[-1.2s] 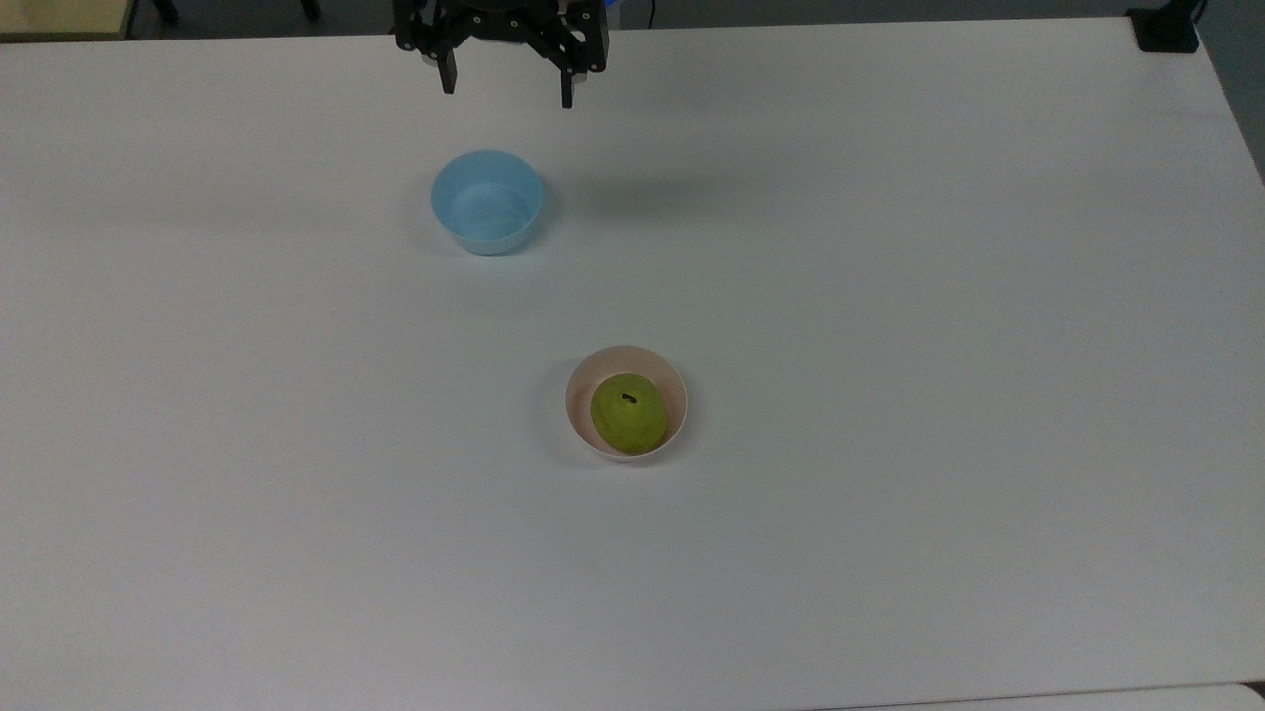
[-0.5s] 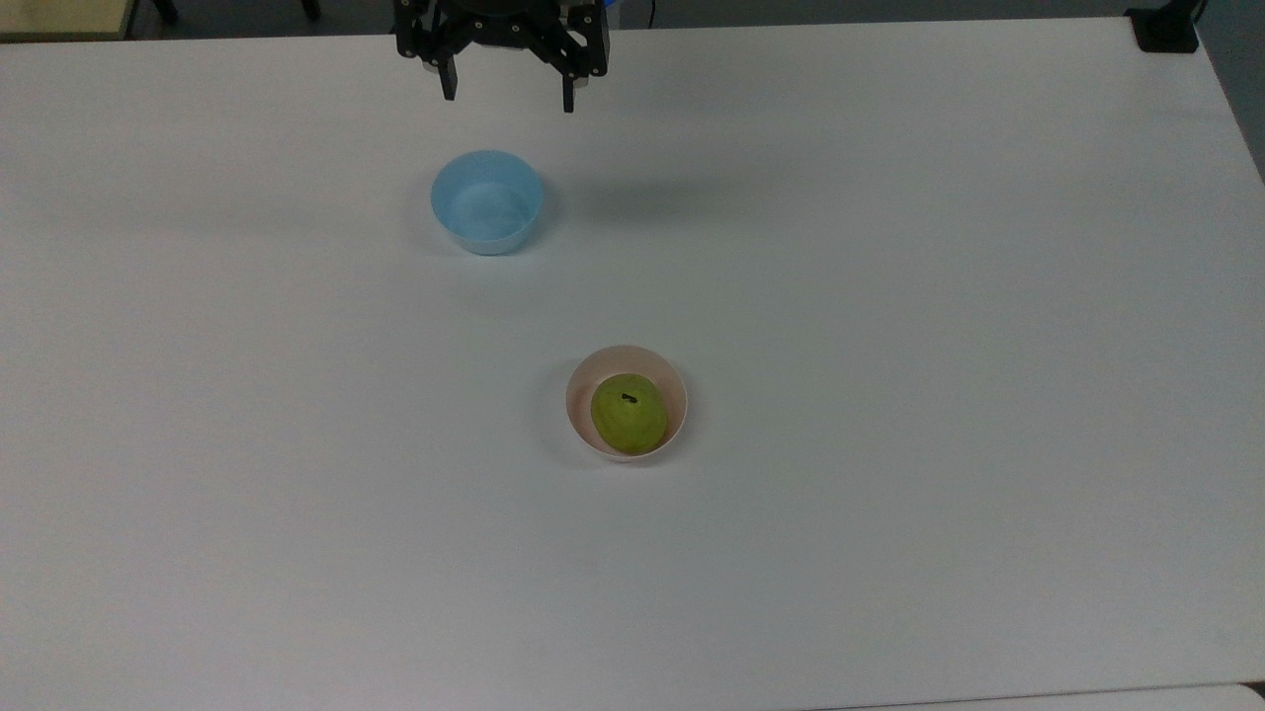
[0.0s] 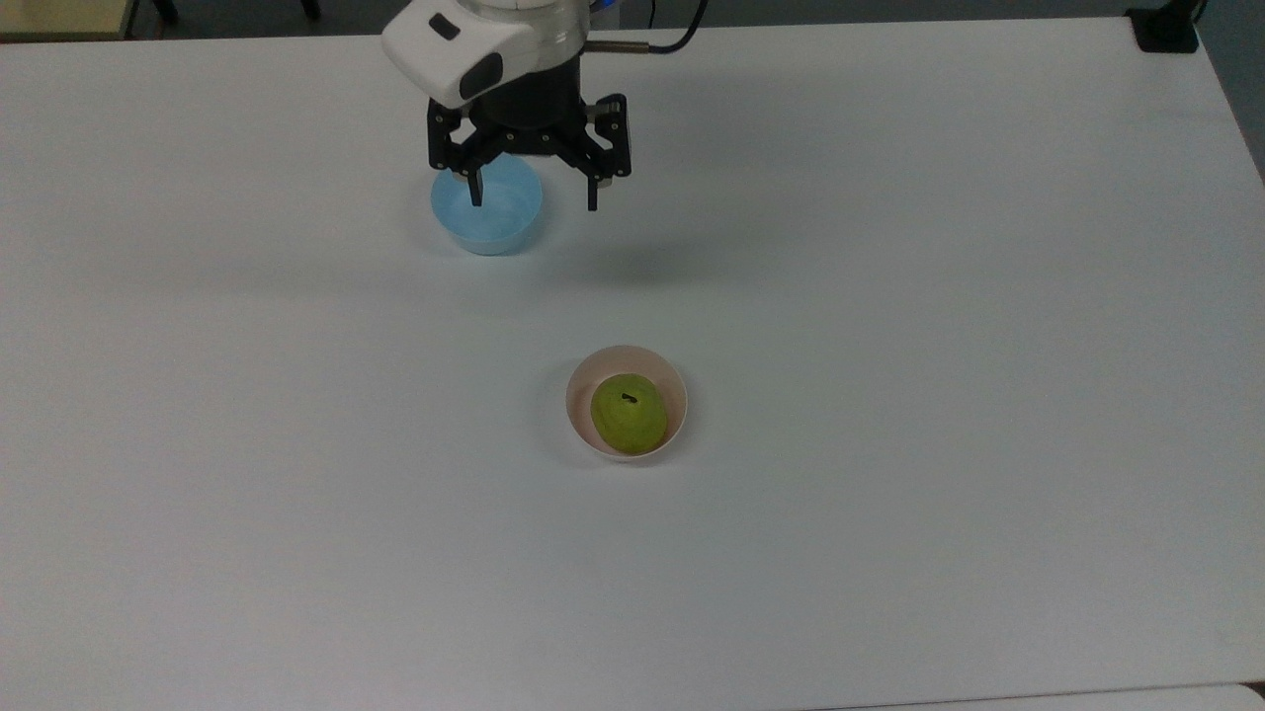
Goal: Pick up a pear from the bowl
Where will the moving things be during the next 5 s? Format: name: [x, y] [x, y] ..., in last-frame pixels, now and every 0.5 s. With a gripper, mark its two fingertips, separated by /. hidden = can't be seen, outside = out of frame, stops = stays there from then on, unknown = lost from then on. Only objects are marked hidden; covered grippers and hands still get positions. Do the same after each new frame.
green pear: [629, 413] [629, 413] [629, 413] [629, 413] [629, 417] [630, 415] [627, 401] [533, 346] [442, 382] [440, 438] [443, 456]
gripper: [481, 195]/[585, 199] [544, 294]/[643, 292] [567, 372]/[659, 367] [587, 396]/[669, 391] [589, 402]/[665, 397] [601, 415]/[662, 410] [594, 387]/[660, 382] [490, 326]/[562, 328] [402, 364]/[471, 367] [408, 433]/[473, 434] [391, 436]/[484, 438]

